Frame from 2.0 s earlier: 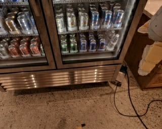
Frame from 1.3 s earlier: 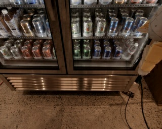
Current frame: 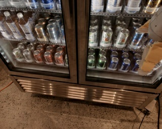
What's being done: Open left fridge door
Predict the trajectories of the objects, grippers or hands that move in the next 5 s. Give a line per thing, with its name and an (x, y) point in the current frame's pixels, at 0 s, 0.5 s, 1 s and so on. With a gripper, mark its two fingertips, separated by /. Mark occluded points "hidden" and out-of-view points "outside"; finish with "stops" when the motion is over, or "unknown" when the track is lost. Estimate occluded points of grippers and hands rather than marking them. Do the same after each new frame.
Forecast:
robot gripper: (138, 30)/(141, 74) (145, 29)/(145, 71) (137, 35)/(139, 68) (126, 40)/(130, 66) (123, 40)/(128, 65) (123, 44)/(129, 72) (125, 51)/(133, 85) (118, 54)/(133, 84) (110, 57)/(133, 83) (110, 54)/(130, 80) (110, 46)/(130, 74)

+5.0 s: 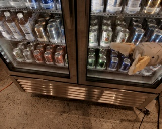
steel-framed glass fridge door: (39, 40) (39, 40) (39, 40) (39, 40) (39, 40) (39, 40) (39, 40) (42, 40) (49, 39) (39, 43) (38, 45)
robot gripper: (110, 46)/(130, 74) (112, 41)/(133, 71) (115, 27)/(141, 64) (115, 25)/(137, 60) (116, 19)/(125, 48) (115, 19)/(123, 47) (110, 19)/(117, 47) (99, 19)/(104, 49) (82, 19)/(84, 52) stops

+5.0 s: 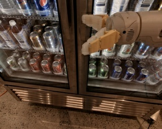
robot gripper: (83, 19)/(84, 52) (82, 19)/(82, 50) (82, 19)/(81, 49) (80, 19)/(78, 48) (75, 16)/(71, 47) (73, 20)/(69, 46) (73, 21)/(68, 45) (75, 22)/(62, 44) (75, 21)/(56, 41) (75, 19)/(49, 38) (74, 18)/(44, 35)

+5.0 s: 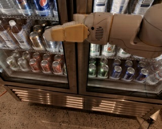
steel-framed glass fridge door: (38, 45) (41, 44) (49, 42) (49, 42) (49, 42) (48, 42) (47, 42) (44, 42) (22, 49) (31, 43) (22, 40)
robot gripper: (74, 18)/(44, 35) (74, 17)/(44, 31) (76, 16)/(45, 24) (72, 16)/(46, 22) (66, 16)/(54, 19) (63, 16)/(59, 17) (61, 16)/(59, 17) (57, 17)/(54, 19) (55, 17)/(53, 19) (54, 17)/(52, 19) (53, 17)/(51, 19)

